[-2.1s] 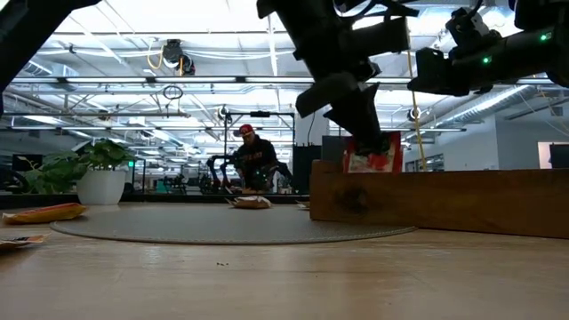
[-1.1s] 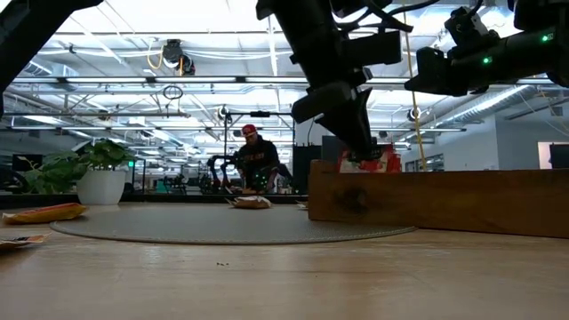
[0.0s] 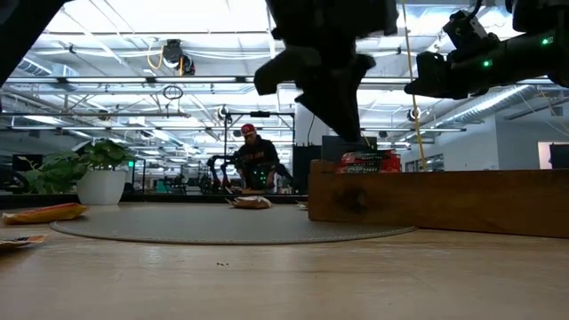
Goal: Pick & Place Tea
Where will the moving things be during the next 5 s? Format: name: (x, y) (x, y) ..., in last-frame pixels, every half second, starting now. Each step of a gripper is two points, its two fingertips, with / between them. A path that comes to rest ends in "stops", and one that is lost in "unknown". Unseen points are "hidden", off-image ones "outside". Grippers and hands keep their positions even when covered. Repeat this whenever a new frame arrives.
red strawberry tea packet: (366, 180) (367, 180) (366, 180) (364, 181) (362, 181) (361, 181) (362, 181) (363, 181) (355, 181) stops
robot's left gripper: (358, 141)/(357, 142) (362, 149)/(361, 149) (360, 185)/(360, 185) (361, 190)/(361, 190) (361, 203)/(361, 203) (362, 196)/(362, 196) (364, 186)/(364, 186) (370, 182)/(370, 186) (374, 184)/(374, 185) (386, 110)/(387, 112) (349, 23)/(350, 21)

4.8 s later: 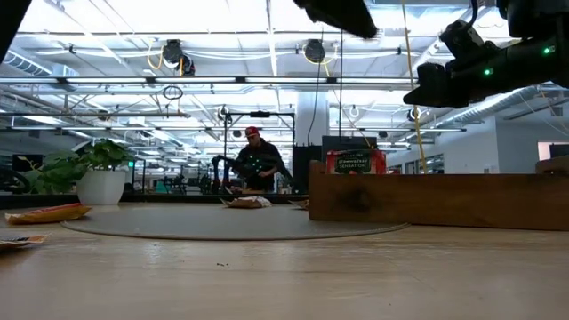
red strawberry tea packet: hidden hidden hidden hidden hidden hidden hidden (307, 104) (307, 104) (307, 104) (313, 76)
robot's left gripper: (372, 33)/(373, 31) (311, 42)/(311, 41) (286, 56)/(286, 55) (283, 70)/(283, 63) (282, 73)/(283, 66) (281, 77)/(283, 69) (280, 78)/(284, 65) (278, 85)/(284, 72) (304, 100)/(311, 87) (305, 104)/(307, 100) (308, 69)/(308, 69)
robot's right gripper: (402, 106)/(402, 106) (388, 112)/(388, 112) (377, 176)/(381, 175) (385, 212)/(393, 203) (397, 218)/(400, 216) (381, 179)/(381, 179) (314, 127)/(314, 126) (311, 115)/(311, 115) (309, 112)/(309, 112) (310, 114)/(310, 112) (329, 102)/(331, 99)

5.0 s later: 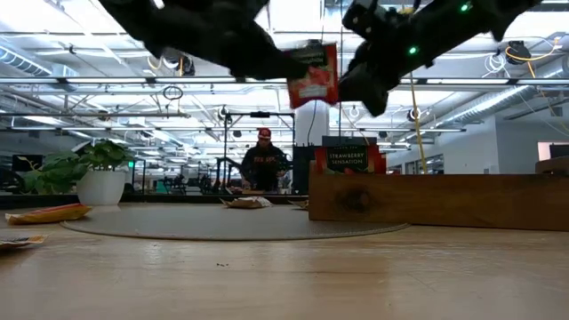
red strawberry tea packet: (347, 178) (347, 178) (347, 178) (349, 179) hidden hidden (364, 180) stops
red strawberry tea packet: (313, 76) (305, 68) (342, 123) (342, 126) (349, 161) (365, 171) (360, 170) (365, 179) stops
robot's left gripper: (308, 69)/(308, 69) (310, 63)/(310, 63) (340, 114)/(340, 115) (340, 119)/(340, 119) (350, 153)/(350, 153) (362, 165)/(362, 165) (360, 156)/(362, 160) (348, 146)/(356, 153) (338, 85)/(345, 94) (317, 39)/(326, 41) (318, 49)/(327, 50)
robot's right gripper: (329, 102)/(331, 99) (357, 94)/(359, 93) (358, 92)/(360, 91) (358, 92)/(360, 91) (358, 92)/(360, 91) (358, 92)/(359, 91) (359, 92)/(360, 92) (359, 93)/(360, 92) (379, 83)/(378, 83) (497, 203)/(497, 203) (549, 215)/(549, 215)

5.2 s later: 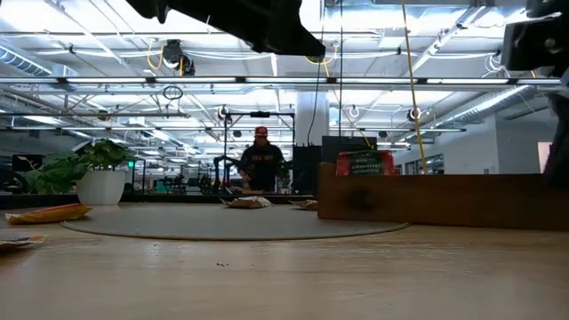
robot's left gripper: (318, 49)/(327, 50) (318, 49)/(327, 50) (312, 67)/(319, 72) (308, 82)/(314, 87) (306, 89)/(313, 93) (306, 91)/(312, 95) (306, 92)/(312, 95) (308, 89)/(314, 92) (308, 88)/(315, 91) (308, 87)/(315, 90) (309, 84)/(316, 86)
robot's right gripper: (541, 192)/(541, 192) (473, 134)/(473, 134) (423, 119)/(423, 119) (392, 183)/(394, 180) (396, 226)/(404, 222) (392, 221)/(396, 218) (403, 201)/(404, 200) (418, 221)/(414, 212) (437, 214)/(439, 201) (443, 207)/(448, 202) (468, 234)/(470, 228)

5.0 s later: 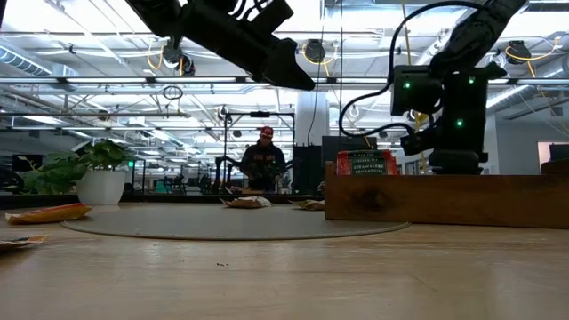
red strawberry tea packet: hidden hidden hidden hidden hidden hidden (375, 124) (363, 115) (350, 105) (348, 105) (344, 91)
robot's left gripper: (309, 84)/(316, 86) (309, 84)/(317, 86) (309, 84)/(317, 86) (310, 83)/(317, 84) (310, 81)/(318, 82) (310, 88)/(319, 82) (320, 77)/(327, 61) (327, 97)/(335, 80) (349, 97)/(357, 80) (346, 101)/(355, 85) (345, 86)/(345, 85)
robot's right gripper: (468, 234)/(470, 228) (448, 221)/(449, 221) (465, 193)/(466, 190) (475, 223)/(483, 217) (484, 227)/(488, 225) (415, 181)/(416, 181) (367, 120)/(367, 120) (346, 109)/(346, 109) stops

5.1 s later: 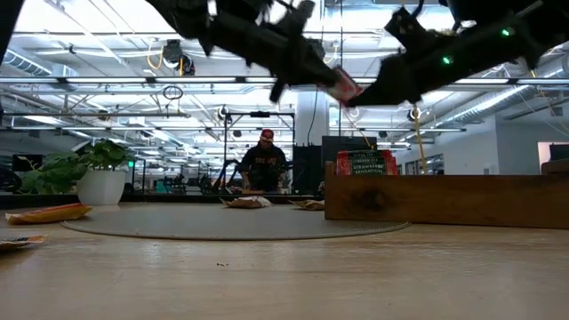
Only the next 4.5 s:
red strawberry tea packet: (342, 87) (331, 86) (345, 119) (358, 146) (360, 164) (361, 174) stops
robot's left gripper: (335, 75)/(336, 75) (326, 64)/(326, 64) (356, 121)/(356, 121) (364, 135)/(364, 135) (368, 154)/(368, 154) (369, 163)/(369, 164) (368, 160)/(369, 166) (385, 100)/(389, 105) (368, 41)/(365, 24) (293, 48)/(295, 38)
robot's right gripper: (349, 114)/(350, 113) (362, 72)/(365, 76) (371, 57)/(374, 63) (372, 60)/(375, 66) (372, 61)/(375, 66) (372, 63)/(375, 68) (372, 63)/(375, 68) (377, 76)/(380, 80) (389, 114)/(391, 113) (384, 135)/(386, 133)

